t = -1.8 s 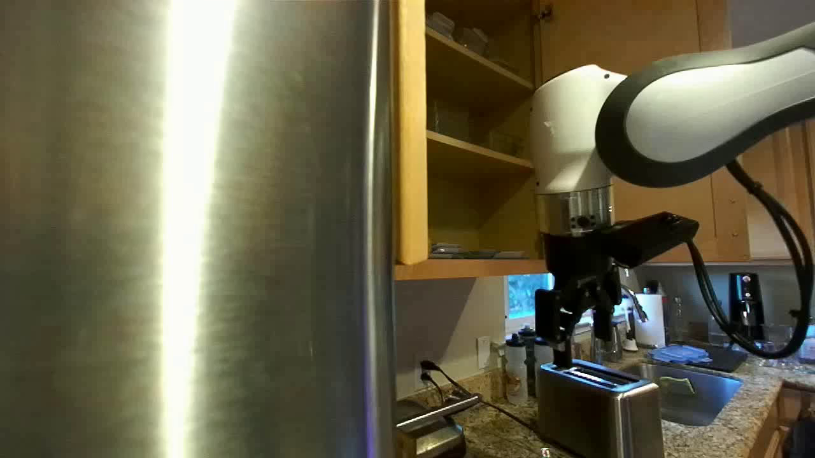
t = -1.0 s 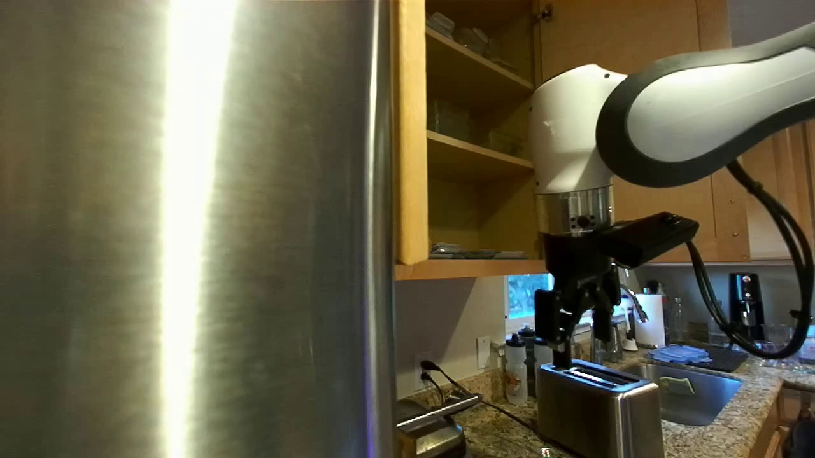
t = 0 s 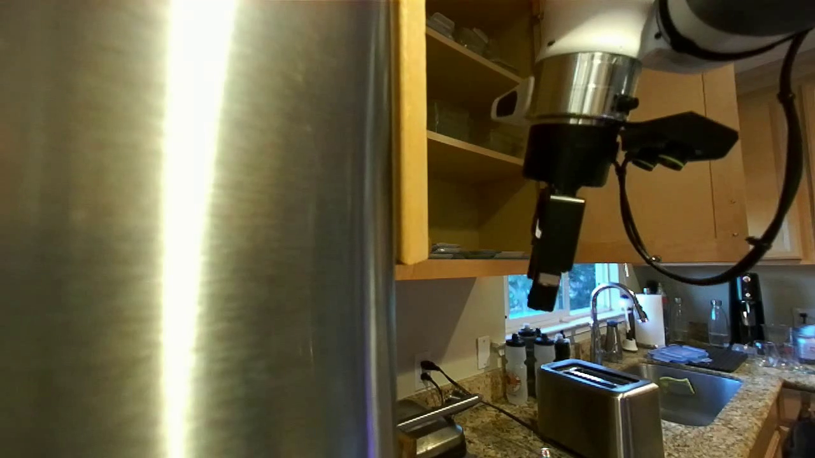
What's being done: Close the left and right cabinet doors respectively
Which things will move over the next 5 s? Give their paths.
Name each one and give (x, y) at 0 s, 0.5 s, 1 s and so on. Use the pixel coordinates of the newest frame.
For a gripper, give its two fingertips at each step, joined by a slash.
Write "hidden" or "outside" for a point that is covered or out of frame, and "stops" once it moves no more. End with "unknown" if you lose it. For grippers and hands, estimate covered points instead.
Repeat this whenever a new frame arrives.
wooden cabinet door with metal handle: (405, 114) (405, 114) (405, 114) (405, 114) (405, 114) (405, 114) (405, 114) (405, 114) (406, 114) (416, 113) (440, 112)
gripper: (534, 279)/(538, 306) (480, 232)/(497, 244) (448, 223)/(494, 208) (443, 216)/(510, 170) (428, 214)/(465, 152) (431, 228)/(464, 171) (413, 204)/(443, 131) (369, 184)/(371, 112) (373, 173)/(353, 118) (402, 176)/(390, 129) (480, 193)/(494, 163)

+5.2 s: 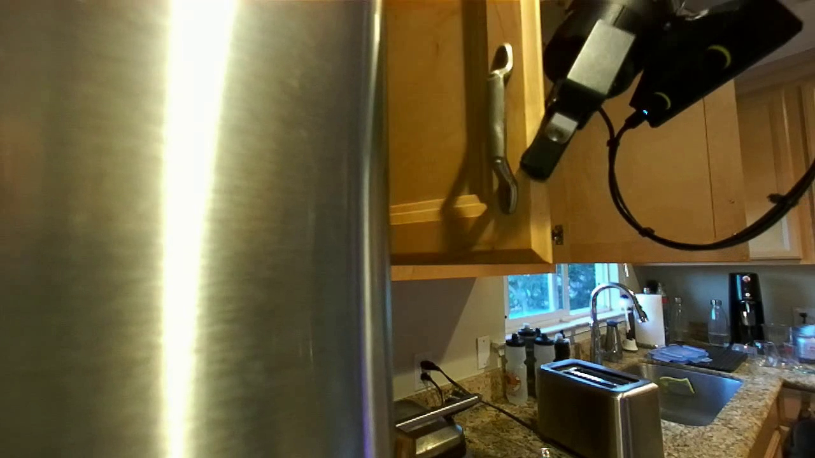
wooden cabinet door with metal handle: (452, 112) (457, 112) (443, 114) (434, 114) (431, 114) (428, 114) (426, 114) (423, 114) (418, 116) (414, 116) (410, 117)
gripper: (507, 201)/(527, 179) (535, 216)/(549, 210) (529, 213)/(522, 221) (532, 220)/(516, 237) (546, 248)/(532, 269) (537, 279)/(520, 293) (495, 255)/(476, 258) (467, 231)/(466, 231) (455, 222)/(453, 223) (441, 220)/(439, 221) (444, 230)/(433, 232)

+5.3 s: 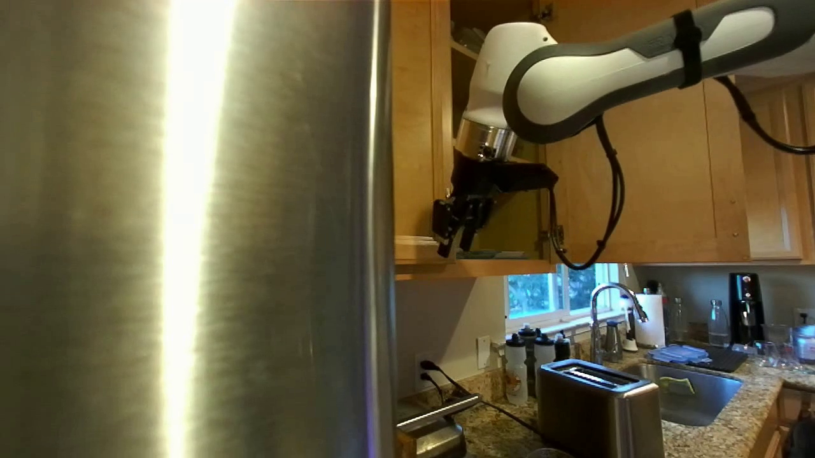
gripper: (464, 250)/(444, 256) (537, 285)/(504, 299) (600, 306)/(562, 314) (620, 309)/(581, 317) (624, 305)/(587, 313) (645, 290)/(613, 293) (670, 288)/(640, 289) (692, 288)/(660, 290) (692, 288)/(660, 290) (710, 281)/(681, 284) (739, 277)/(713, 281)

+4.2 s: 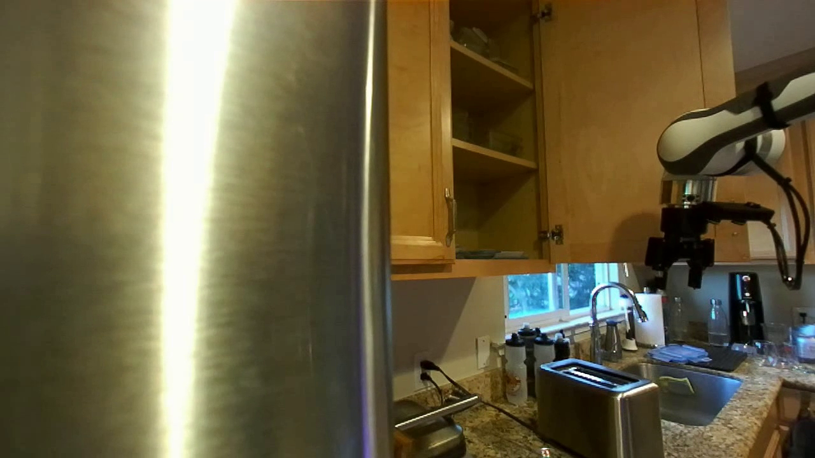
wooden cabinet door with metal handle: (641, 122) (641, 122) (641, 122) (641, 122) (641, 122) (641, 122) (643, 122) (627, 122) (609, 122) (567, 122) (537, 123)
gripper: (693, 287)/(662, 289) (725, 280)/(698, 284) (748, 269)/(721, 275) (766, 254)/(737, 263) (752, 248)/(727, 259) (744, 249)/(724, 261) (750, 251)/(738, 266) (744, 244)/(742, 262) (690, 234)/(703, 255) (618, 238)/(641, 261) (631, 251)/(647, 272)

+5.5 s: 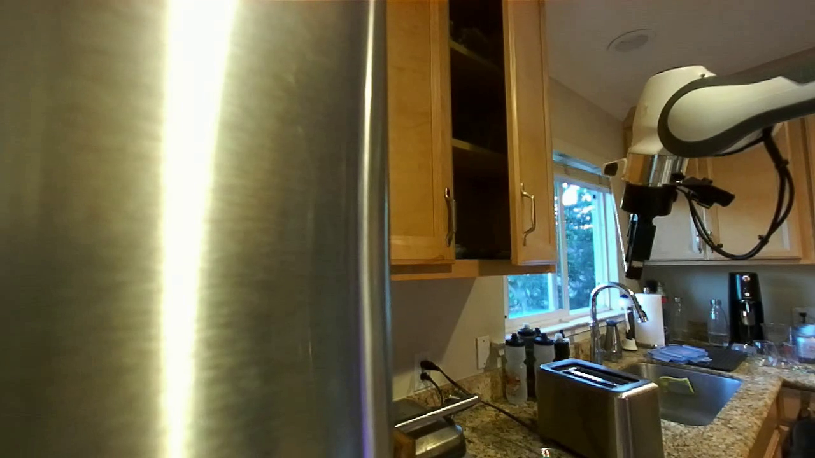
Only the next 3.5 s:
wooden cabinet door with metal handle: (528, 123) (524, 125) (520, 125) (514, 125) (506, 127) stops
gripper: (631, 263)/(633, 278) (615, 261)/(616, 273) (558, 231)/(552, 236) (514, 216)/(512, 217) (482, 207)/(481, 208) (473, 207)/(471, 208) (517, 239)/(511, 243) (580, 285)/(576, 288)

